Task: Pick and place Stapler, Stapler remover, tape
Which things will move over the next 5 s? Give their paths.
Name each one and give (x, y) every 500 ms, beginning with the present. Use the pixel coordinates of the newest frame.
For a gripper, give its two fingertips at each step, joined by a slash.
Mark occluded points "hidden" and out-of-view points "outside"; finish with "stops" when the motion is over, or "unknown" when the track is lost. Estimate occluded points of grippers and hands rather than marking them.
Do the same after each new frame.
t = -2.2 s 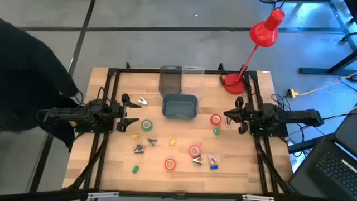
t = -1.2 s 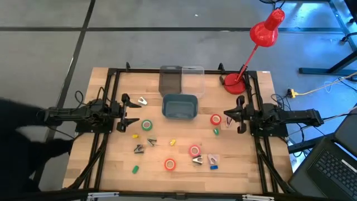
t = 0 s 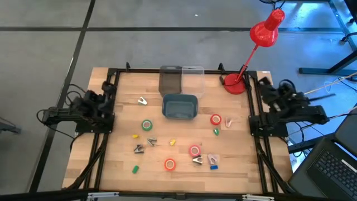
red tape roll: (216, 119) (216, 119) (216, 119) (216, 119) (216, 119) (216, 119) hidden (203, 109) (178, 99) (173, 106) hidden
robot's left gripper: (116, 86)/(114, 98) (110, 84)/(104, 95) (110, 82)/(105, 93) (111, 81)/(107, 90) (113, 81)/(108, 90) (115, 82)/(111, 91) (115, 82)/(111, 90) (116, 82)/(112, 91) stops
robot's right gripper: (258, 87)/(258, 85) (213, 101)/(214, 100) (225, 108)/(226, 107) (217, 114)/(220, 112) (216, 117)/(218, 114) (218, 118)/(221, 115) (217, 117)/(218, 116) (203, 106)/(203, 105) (178, 96)/(178, 95) (175, 105)/(175, 104) (173, 109)/(173, 107)

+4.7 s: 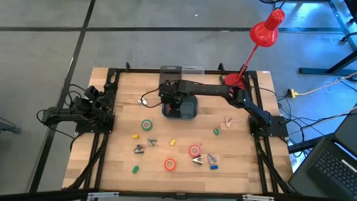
robot's right gripper: (173, 106)/(173, 105) (172, 109)/(173, 107) (173, 111)/(174, 105) (171, 103)/(173, 95) (189, 95)/(194, 87) (217, 110)/(224, 106) (227, 127)/(234, 126) (225, 126)/(231, 126) (226, 125)/(232, 125) (227, 123)/(231, 123) (223, 122)/(226, 122)

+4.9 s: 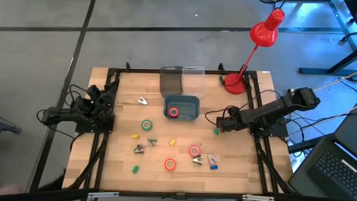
robot's left gripper: (120, 79)/(118, 86) (120, 80)/(118, 86) (121, 80)/(119, 86) (120, 79)/(119, 86) (120, 79)/(119, 85) (120, 79)/(119, 85) (120, 79)/(119, 86) (122, 82)/(120, 90) (137, 106)/(138, 115) (134, 127)/(135, 136) (136, 130)/(136, 140)
robot's right gripper: (226, 122)/(229, 122) (215, 105)/(218, 104) (198, 82)/(200, 81) (190, 80)/(192, 78) (189, 83)/(191, 81) (190, 84)/(193, 81) (190, 77)/(196, 70) (209, 98)/(215, 92) (218, 107)/(224, 102) (217, 104)/(223, 99) (217, 103)/(223, 98)

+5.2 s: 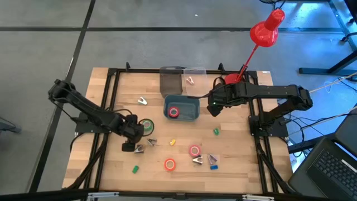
robot's left gripper: (137, 131)/(136, 142) (138, 134)/(137, 144) (138, 134)/(137, 141) (137, 137)/(137, 139) (142, 121)/(142, 124) (164, 76)/(164, 78) (175, 77)/(175, 79) (173, 85)/(173, 87) (174, 80)/(174, 85) stops

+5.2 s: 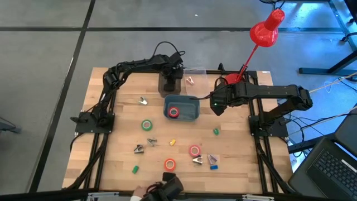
yellow mini stapler: hidden hidden hidden hidden hidden (179, 70) (170, 80) stops
robot's left gripper: (175, 82)/(175, 84) (174, 78)/(174, 88) (172, 71)/(175, 80) (166, 73)/(173, 80) (164, 74)/(175, 74) (170, 72)/(180, 69) (162, 75)/(173, 73) (164, 73)/(174, 76) (155, 82)/(160, 94) (145, 122)/(144, 134) (139, 132)/(136, 145)
robot's right gripper: (222, 101)/(228, 96) (222, 101)/(228, 96) (222, 101)/(228, 96) (221, 101)/(228, 96) (220, 101)/(226, 96) (219, 103)/(226, 98) (218, 103)/(224, 98) (218, 104)/(224, 99) (218, 103)/(224, 98) (223, 104)/(230, 98) (223, 108)/(229, 103)

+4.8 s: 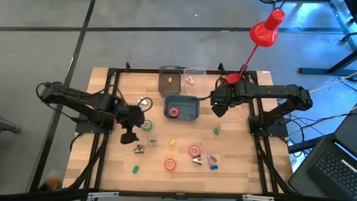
robot's left gripper: (140, 129)/(138, 141) (143, 128)/(139, 142) (145, 125)/(141, 139) (145, 126)/(142, 139) (148, 125)/(146, 133) (144, 127)/(144, 128) (159, 108)/(158, 109) (172, 98)/(172, 100) (182, 110)/(181, 111) (185, 113)/(185, 114) (190, 111)/(187, 115)
robot's right gripper: (223, 105)/(229, 99) (215, 122)/(221, 116) (211, 118)/(217, 113) (216, 118)/(222, 112) (215, 117)/(221, 111) (215, 114)/(222, 109) (216, 111)/(222, 106) (227, 100)/(235, 97) (236, 85)/(244, 84) stops

